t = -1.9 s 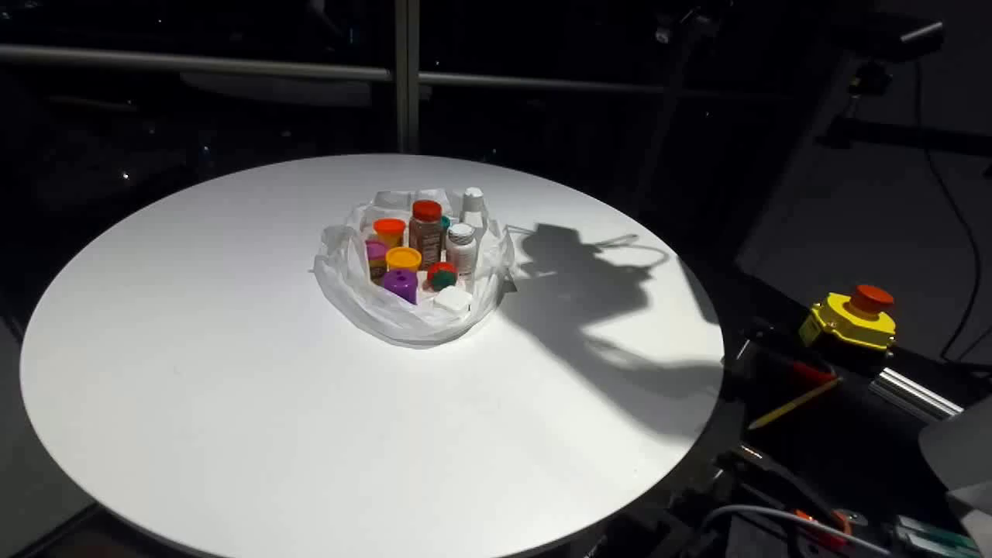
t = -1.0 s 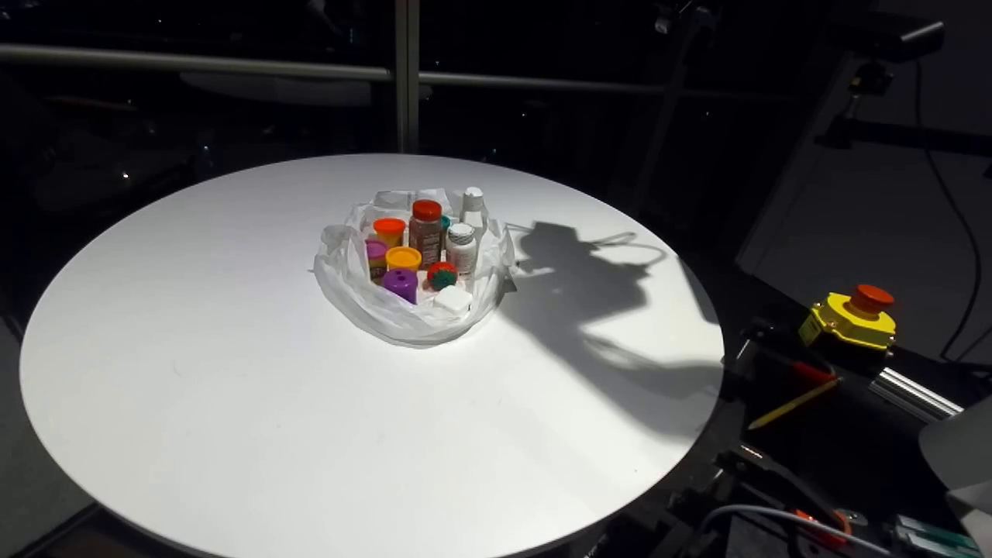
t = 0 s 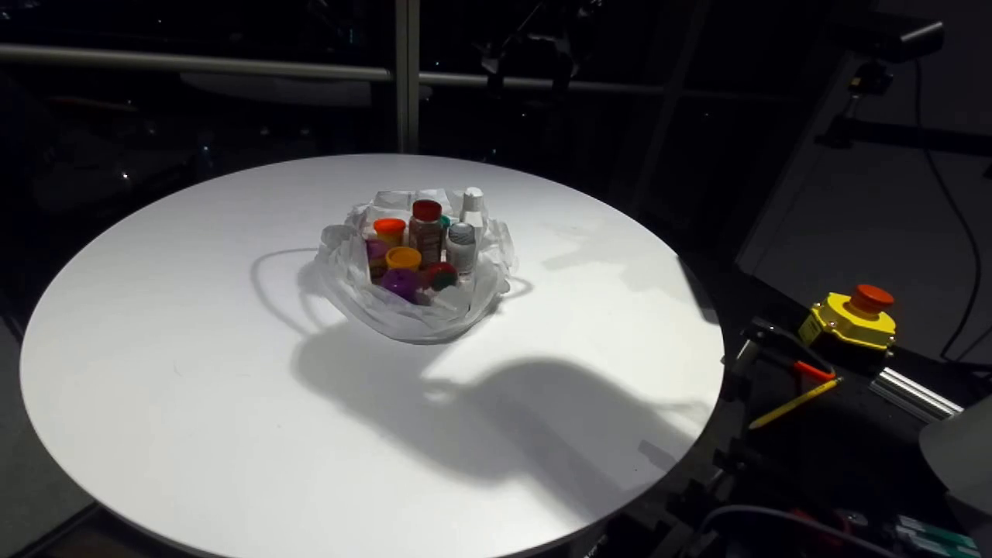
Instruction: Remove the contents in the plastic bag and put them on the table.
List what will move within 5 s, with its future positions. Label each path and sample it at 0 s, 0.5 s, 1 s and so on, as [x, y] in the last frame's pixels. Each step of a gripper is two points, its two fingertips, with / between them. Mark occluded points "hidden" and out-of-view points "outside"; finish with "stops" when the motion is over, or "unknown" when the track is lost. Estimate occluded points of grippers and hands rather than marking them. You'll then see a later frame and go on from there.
white bottle with red label: [473, 219] [473, 219] [473, 219] [473, 219] [473, 219] [473, 217] [477, 192] [503, 197] [529, 203] [553, 218] [556, 228]
white plastic bag: [415, 267] [415, 267] [415, 267] [415, 267] [415, 267] [415, 266] [412, 259] [415, 254] [418, 250] stops
gripper: [554, 97]/[496, 98] [497, 153]/[438, 157] [489, 168]/[435, 173] [495, 178]/[442, 183] [494, 199]/[446, 205] [485, 207]/[465, 210] [490, 179]/[470, 180] [525, 112]/[506, 109] [547, 155]/[529, 152] [571, 203]/[553, 203] [575, 213]/[553, 214]

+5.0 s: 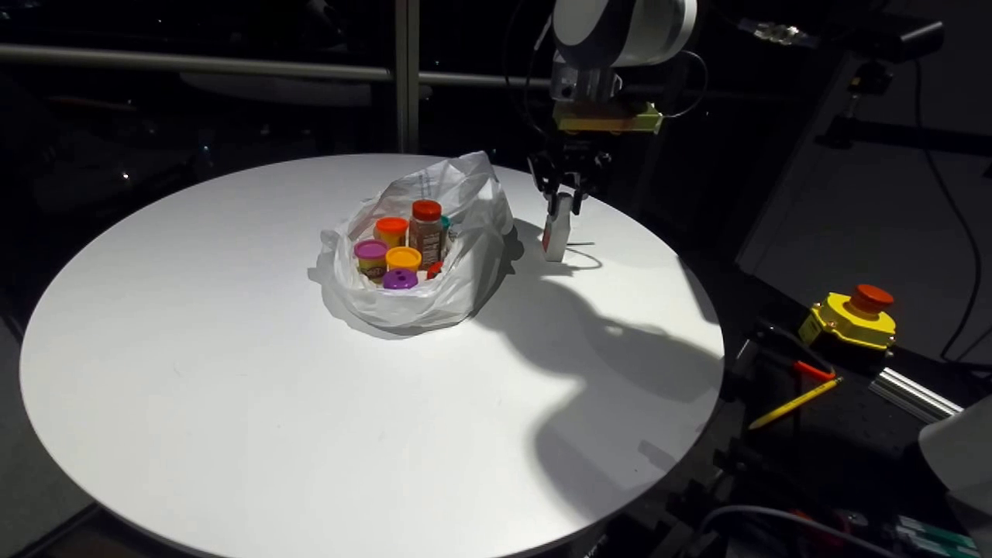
spice jar with red lid: [426, 234] [426, 234] [426, 234] [426, 234] [426, 234] [426, 234] [427, 234] [432, 232] [438, 231] [449, 227] [485, 214]
short white pill bottle: [457, 250] [457, 250] [457, 250] [457, 250] [457, 250] [457, 250] [458, 250] [461, 252] [464, 254] [470, 258] [480, 260]
gripper: [575, 213]/[553, 214] [584, 172]/[537, 170] [499, 133]/[443, 130] [416, 167]/[356, 170] [420, 162]/[365, 168] [434, 175]/[380, 185] [443, 196]/[390, 209] [443, 211]/[400, 222] [439, 216]/[412, 222] [464, 212]/[437, 215] [501, 199]/[473, 198]

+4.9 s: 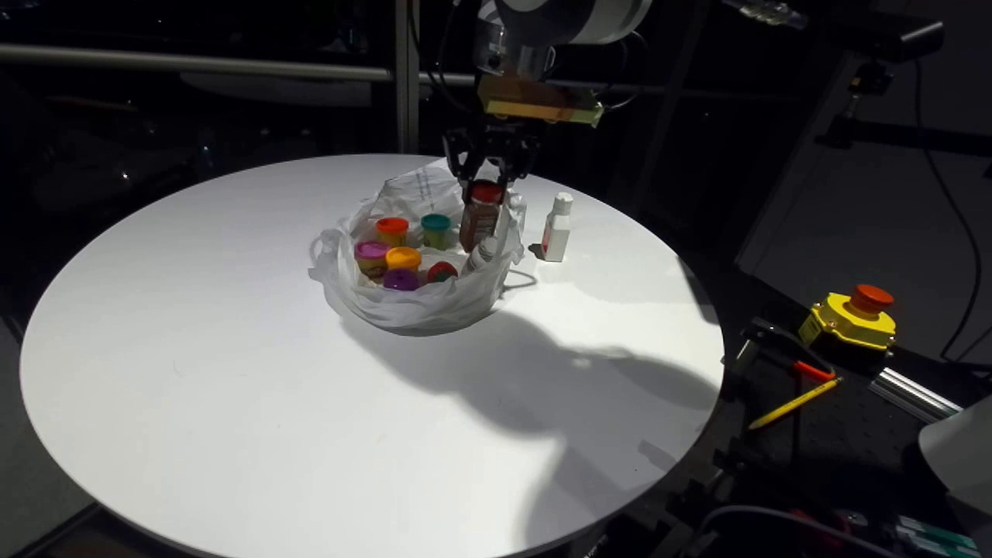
spice jar with red lid: [481, 217] [515, 191] [532, 214] [552, 241] [578, 262] stops
gripper: [496, 201]/[468, 201] [531, 177]/[503, 173] [561, 190]/[533, 187] [570, 226]/[543, 225] [593, 245]/[567, 246] [599, 242]/[569, 245] [597, 201]/[549, 205] [517, 137]/[465, 138] [459, 160]/[409, 171] [460, 179]/[418, 200] [479, 197]/[442, 218]

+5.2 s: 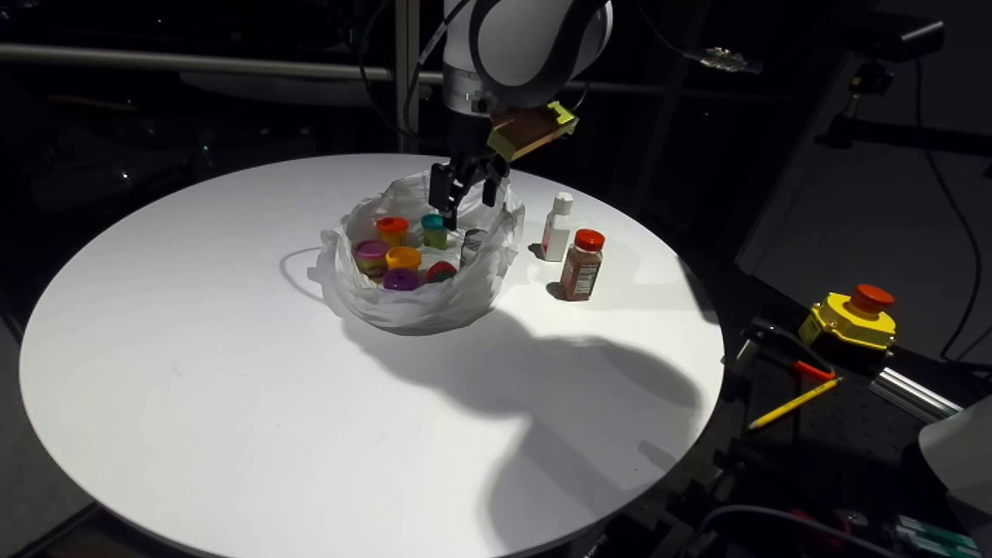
short white pill bottle: [473, 256] [473, 256] [473, 256] [475, 245] [491, 195] [512, 219] [533, 242] [538, 288] [541, 299] stops
gripper: [486, 204]/[451, 227] [488, 218]/[455, 242] [490, 232]/[461, 256] [488, 231]/[471, 244] [504, 177]/[484, 186] [531, 160]/[510, 169] [544, 217]/[524, 232] [548, 270]/[531, 288] [555, 258]/[526, 287] [516, 194]/[475, 217] [446, 174]/[397, 190]

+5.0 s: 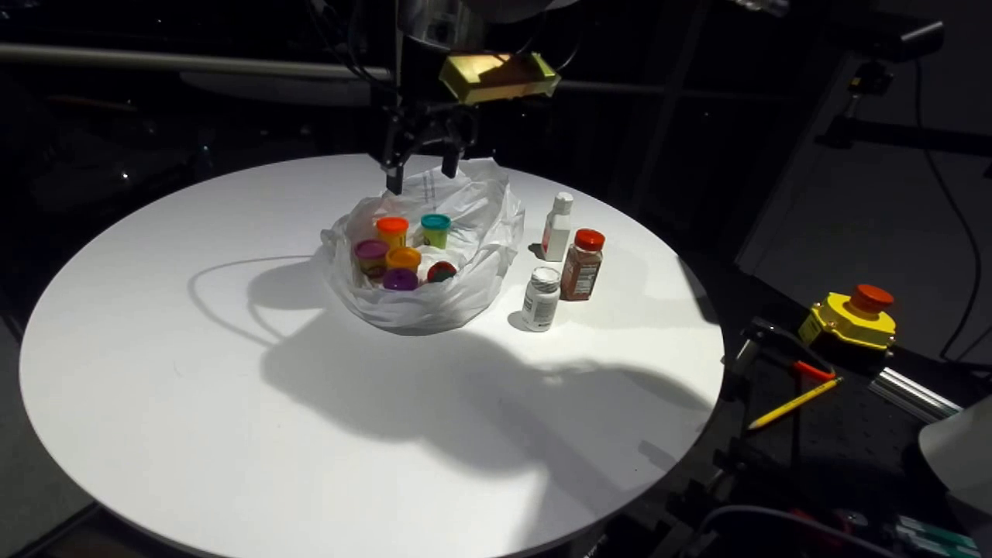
dough tub with teal lid: [436, 233] [436, 233] [436, 233] [436, 233] [436, 233] [436, 231] [437, 230] [442, 214] [458, 205] [488, 244] [524, 324]
gripper: [446, 174]/[397, 190] [452, 202]/[406, 221] [464, 214]/[417, 229] [457, 218]/[410, 230] [465, 220]/[419, 231] [463, 226]/[417, 234] [448, 227]/[422, 229] [454, 213]/[428, 215] [471, 197]/[445, 201] [492, 227]/[471, 240] [530, 310]/[517, 336]

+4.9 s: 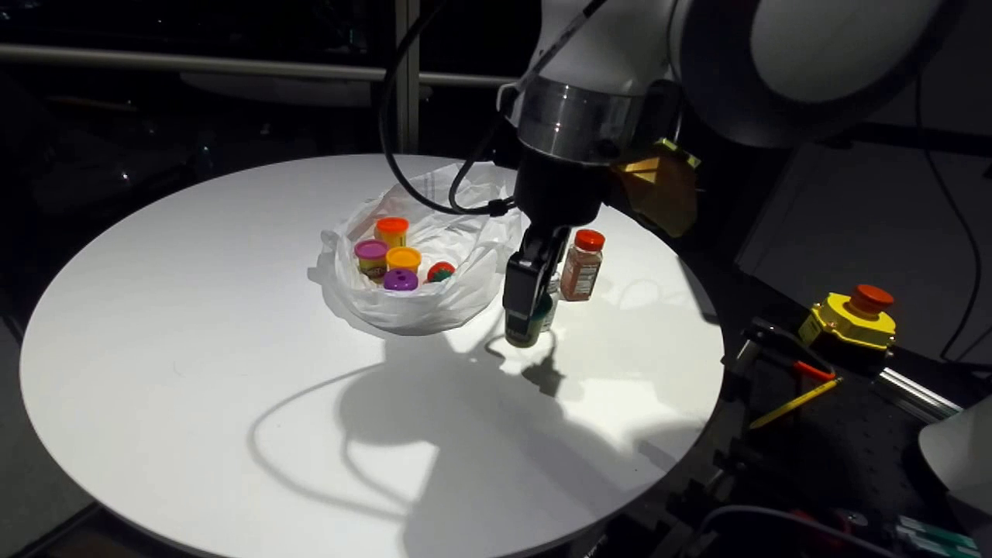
dough tub with teal lid: [527, 319] [508, 350] [504, 364] stops
gripper: [532, 301]/[518, 327] [513, 333]/[496, 360] [514, 341]/[492, 374] [497, 262]/[454, 298] [431, 191]/[368, 208] [424, 211]/[365, 227] [429, 214]/[373, 225] [426, 222]/[372, 232] [425, 221]/[371, 229] [423, 226]/[377, 232] [410, 230]/[380, 232]

